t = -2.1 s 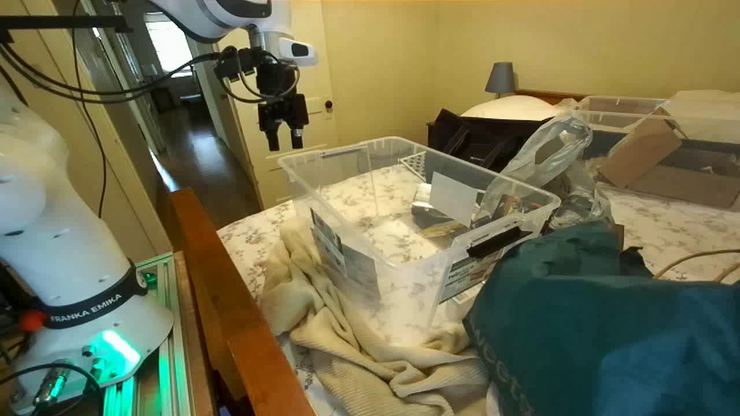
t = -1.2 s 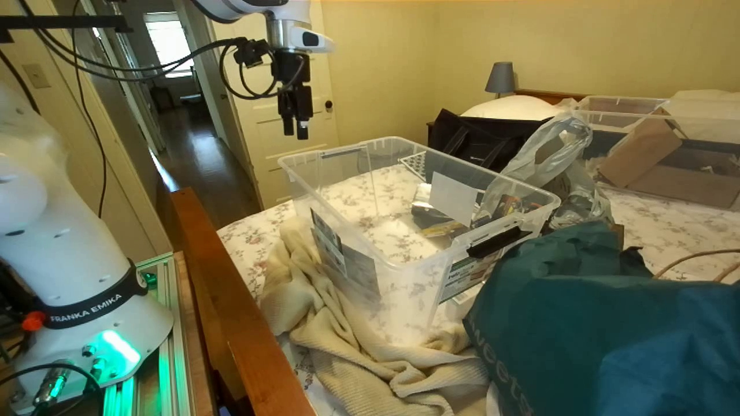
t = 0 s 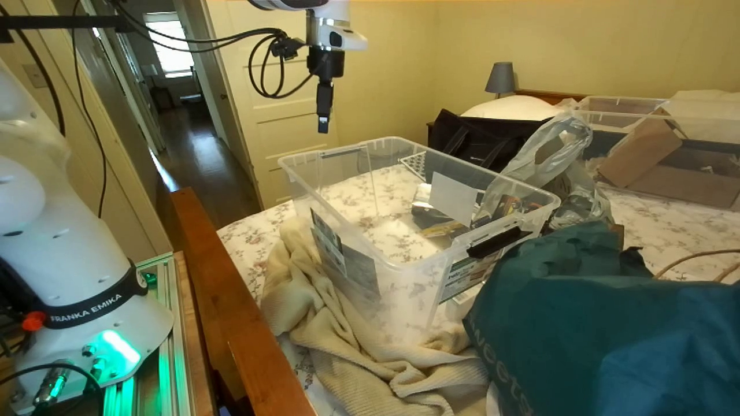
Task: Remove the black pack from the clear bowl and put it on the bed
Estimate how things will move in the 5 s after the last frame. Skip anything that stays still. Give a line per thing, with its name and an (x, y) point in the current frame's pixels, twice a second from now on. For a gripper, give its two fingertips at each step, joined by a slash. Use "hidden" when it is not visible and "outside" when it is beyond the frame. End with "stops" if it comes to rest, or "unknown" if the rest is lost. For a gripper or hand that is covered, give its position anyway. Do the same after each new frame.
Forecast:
gripper: (325, 133)/(327, 123) (346, 150)/(352, 137) (352, 189)/(363, 176) (350, 213)/(366, 202) (350, 214)/(366, 203) (345, 229)/(362, 218) (340, 240)/(357, 229) (335, 244)/(352, 234) (333, 248)/(350, 237) (335, 250)/(347, 243) (342, 247)/(347, 244)

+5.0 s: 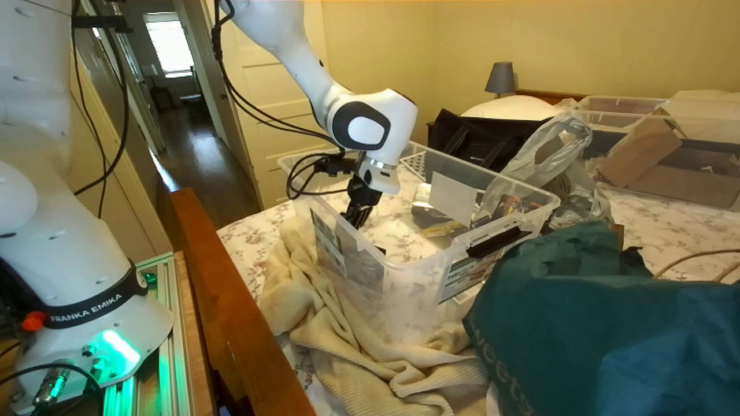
black razor pack: (356, 258) (357, 257) (365, 259) (374, 262) stops
gripper: (342, 247)/(347, 244) (344, 245)/(349, 242) (354, 239)/(359, 235) (364, 230)/(370, 226) (363, 229)/(372, 221) (362, 231)/(377, 216) (367, 236)/(377, 225) (375, 237)/(382, 228) (377, 239)/(383, 230) (374, 254)/(380, 245) (370, 258)/(375, 253)

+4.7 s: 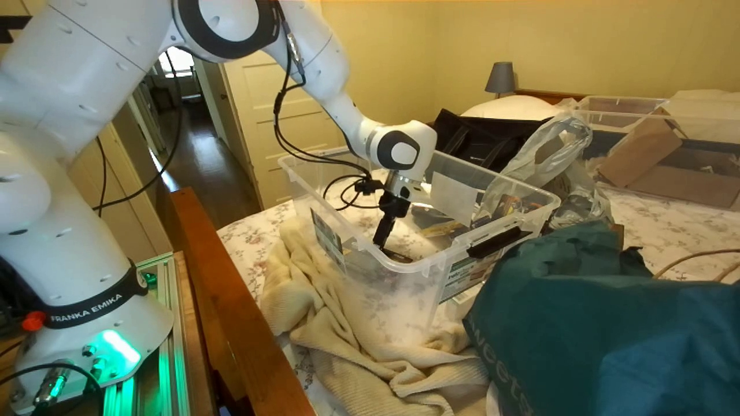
black razor pack: (375, 262) (372, 266) (368, 266) (364, 267) (360, 267) (359, 266) (359, 265) (365, 262) (377, 258) (388, 254) (396, 250)
gripper: (374, 256)/(380, 248) (369, 259)/(373, 255) (368, 257)/(370, 257) (347, 260)/(350, 262) (347, 261)/(347, 261) (346, 260)/(346, 260) (347, 258)/(347, 258) (352, 258)/(352, 258) (361, 255)/(361, 255) (377, 250)/(377, 250) (385, 247)/(385, 247)

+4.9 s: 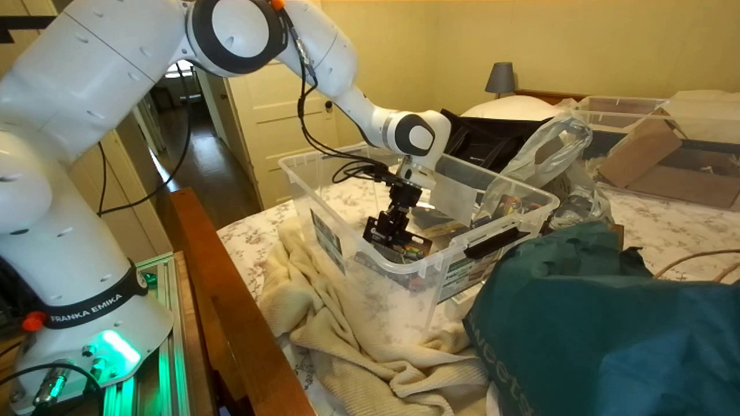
black razor pack: (394, 251) (400, 246) (403, 242) (398, 242) (393, 240) (391, 236) (390, 231) (390, 228) (390, 223) (395, 203) (419, 161)
gripper: (383, 247)/(383, 247) (391, 244)/(391, 244) (391, 243)/(391, 243) (387, 241)/(387, 241) (386, 240)/(386, 240) (387, 225)/(387, 225) (388, 215)/(388, 215) (387, 214)/(387, 214) (388, 213)/(388, 213) (392, 184)/(392, 184) (416, 142)/(416, 142)

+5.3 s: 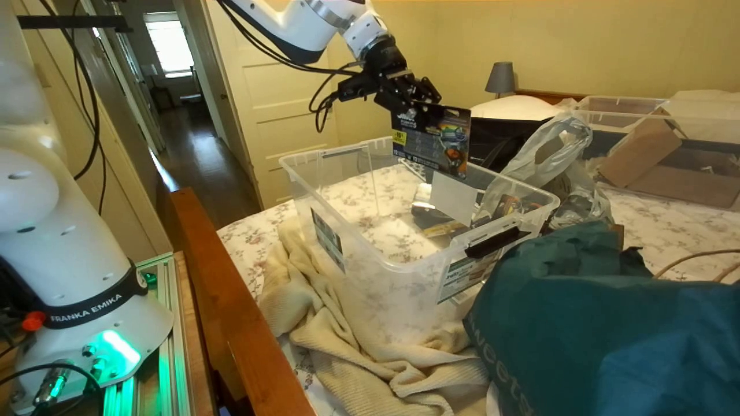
black razor pack: (431, 139) (434, 135) (438, 126) (450, 101) (459, 104) (460, 105) (467, 108) (469, 149) (471, 196) (472, 208) (472, 208)
gripper: (426, 123)/(426, 123) (431, 117)/(431, 117) (433, 111)/(433, 111) (447, 89)/(447, 89) (458, 92)/(458, 92) (458, 93)/(458, 93) (466, 97)/(466, 97) (468, 105)/(468, 105) (472, 107)/(474, 103) (460, 106)/(462, 101) (448, 111)/(449, 107)

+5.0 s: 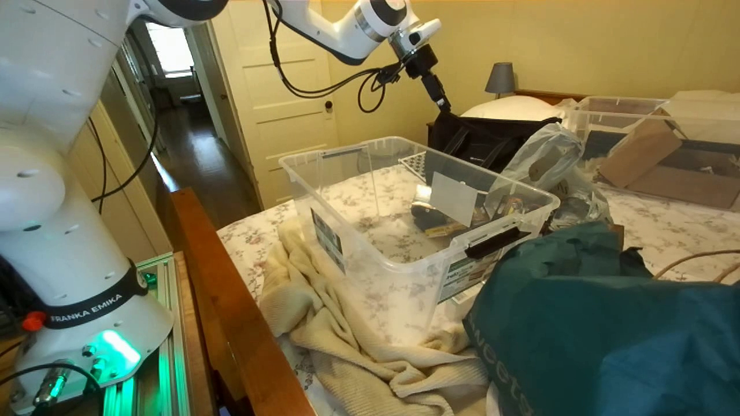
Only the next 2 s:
gripper: (448, 111)/(449, 107) (439, 123)/(434, 119) (435, 132)/(428, 128) (435, 133)/(420, 135) (436, 137)/(415, 140)

